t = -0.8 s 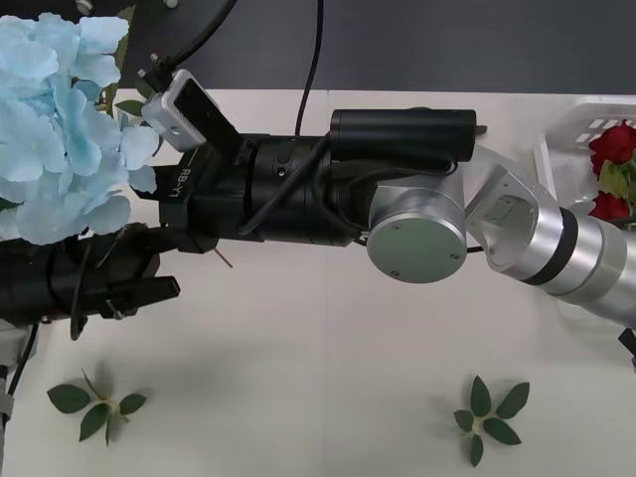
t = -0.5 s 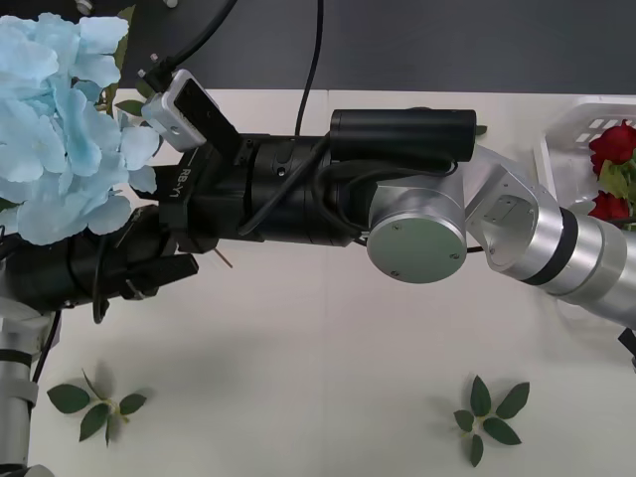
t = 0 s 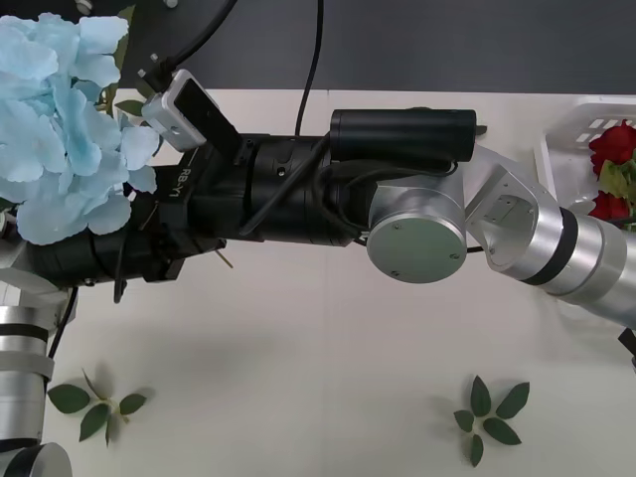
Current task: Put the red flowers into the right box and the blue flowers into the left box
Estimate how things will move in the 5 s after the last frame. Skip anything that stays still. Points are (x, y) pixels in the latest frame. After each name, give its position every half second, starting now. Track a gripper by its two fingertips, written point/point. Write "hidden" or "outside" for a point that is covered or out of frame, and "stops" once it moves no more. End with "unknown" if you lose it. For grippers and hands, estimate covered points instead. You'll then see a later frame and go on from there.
blue hydrangea flower: (78, 134) (78, 136) (69, 115) (31, 118) hidden hidden hidden hidden hidden (4, 282) (4, 281)
robot's left gripper: (223, 233)/(231, 211) (241, 226)/(241, 226) (241, 226)/(241, 226) (182, 226)/(182, 226) (37, 230)/(37, 230) outside outside outside outside outside outside
robot's right gripper: (134, 179)/(134, 179) (137, 178)/(137, 177) (112, 202)/(153, 145) (160, 149)/(208, 92) (342, 37)/(387, 9) (432, 187)/(447, 149) (474, 270)/(465, 202) (485, 274)/(477, 214) stops

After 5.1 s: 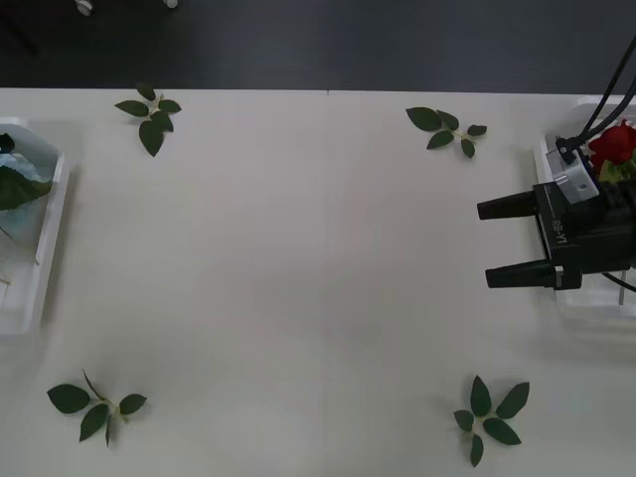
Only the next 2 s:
robot's left gripper: outside outside (15, 296)/(13, 233) (88, 263)/(97, 194) (124, 248)/(132, 181)

